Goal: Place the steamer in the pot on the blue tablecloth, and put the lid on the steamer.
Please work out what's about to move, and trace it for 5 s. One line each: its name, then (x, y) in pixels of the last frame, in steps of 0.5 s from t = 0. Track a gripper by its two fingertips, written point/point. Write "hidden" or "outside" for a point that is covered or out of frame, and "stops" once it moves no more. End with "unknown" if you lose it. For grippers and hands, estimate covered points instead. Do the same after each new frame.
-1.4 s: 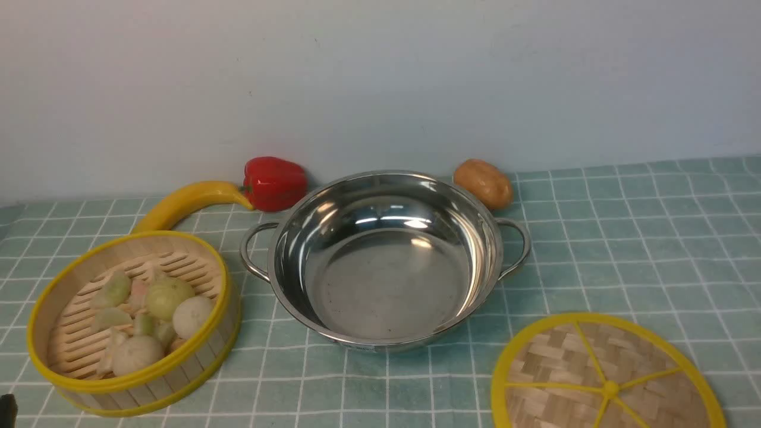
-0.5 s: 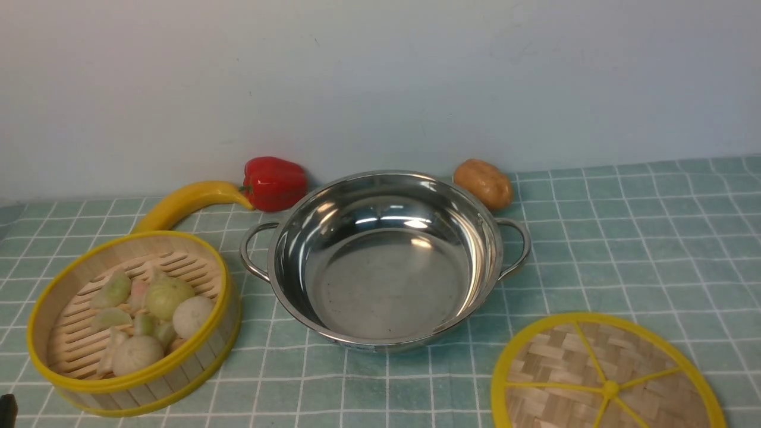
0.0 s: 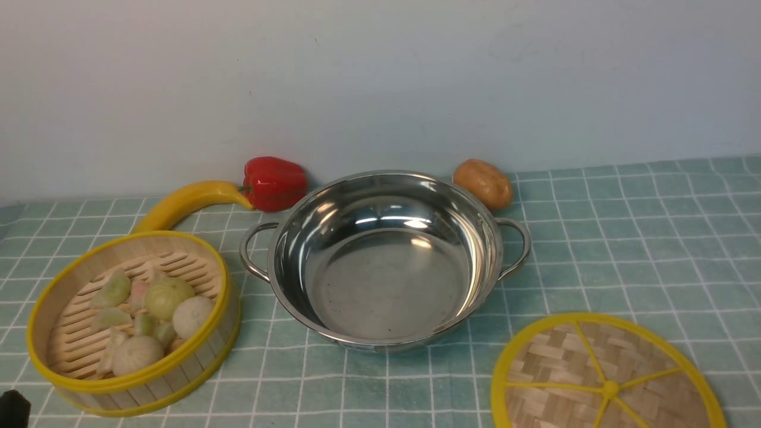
bamboo steamer with dumplings: (134, 323) (134, 323) (134, 323) (134, 323) (134, 323) (134, 323) (134, 323) (132, 330) (109, 254) (188, 242) (294, 251)
robot's left gripper: outside/(18, 407) (11, 406)/(11, 387) outside outside outside outside (4, 351)/(32, 344) (39, 354)/(46, 351) outside/(4, 269) (188, 161)/(193, 160) (308, 208)/(312, 209)

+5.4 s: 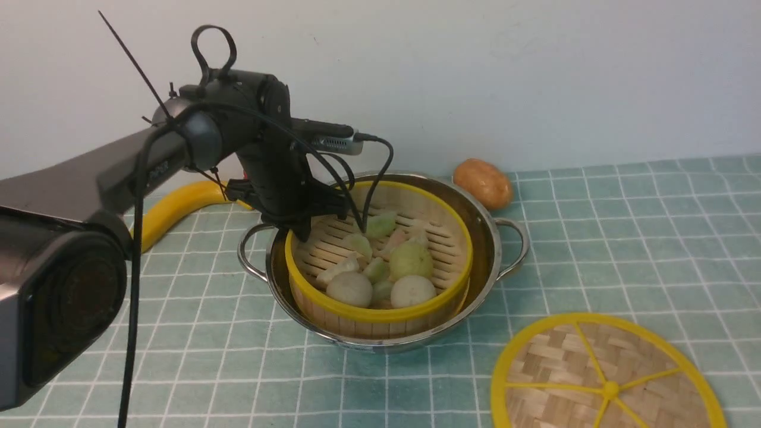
yellow-rimmed woven lid: (609, 394) (609, 394) (609, 394) (609, 394) (609, 394) (609, 394) (609, 394) (519, 265) (427, 178) (413, 203) (400, 228)
robot's left gripper: (304, 236)/(308, 237) (317, 236)/(321, 236) (304, 184)/(334, 187) outside outside outside outside stops
robot's right gripper: outside outside outside (663, 314)/(672, 309) (662, 367)/(685, 363) (629, 377)/(655, 368) (595, 396)/(619, 387) (587, 282)/(603, 277) (434, 155)/(447, 152) (402, 219)/(414, 214) (399, 221)/(411, 216)

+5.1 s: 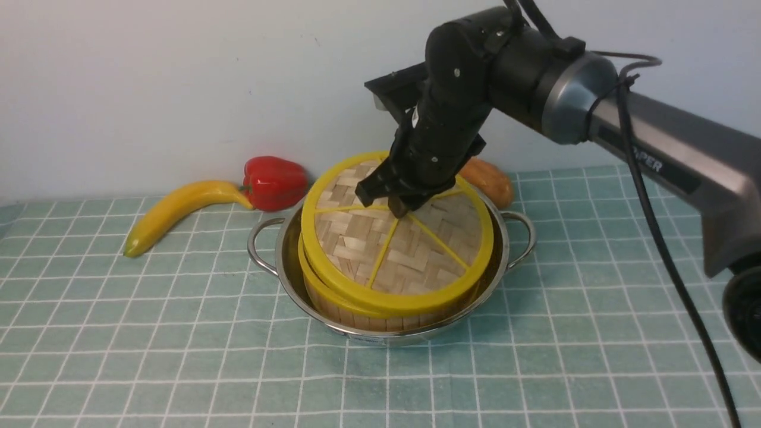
robot's right gripper: (396, 212)/(408, 207) (391, 212)/(403, 207) (386, 207)/(398, 201) (382, 206)/(394, 200) (375, 211)/(386, 205) (366, 210)/(395, 197) outside outside outside outside outside

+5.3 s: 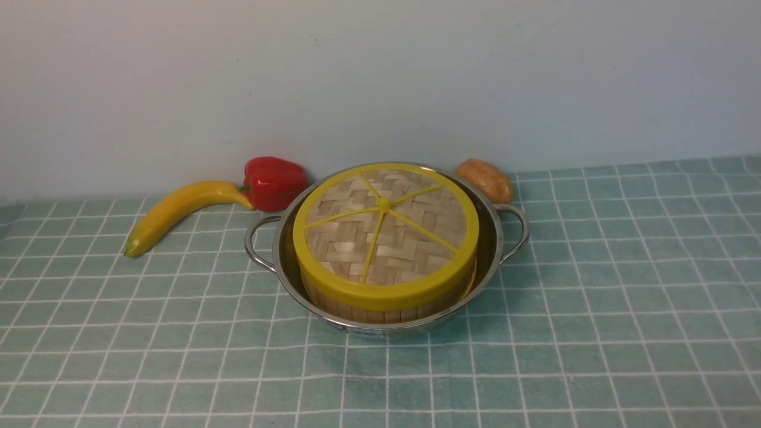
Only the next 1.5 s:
robot's left gripper: outside outside outside/(30, 412) outside/(31, 409)

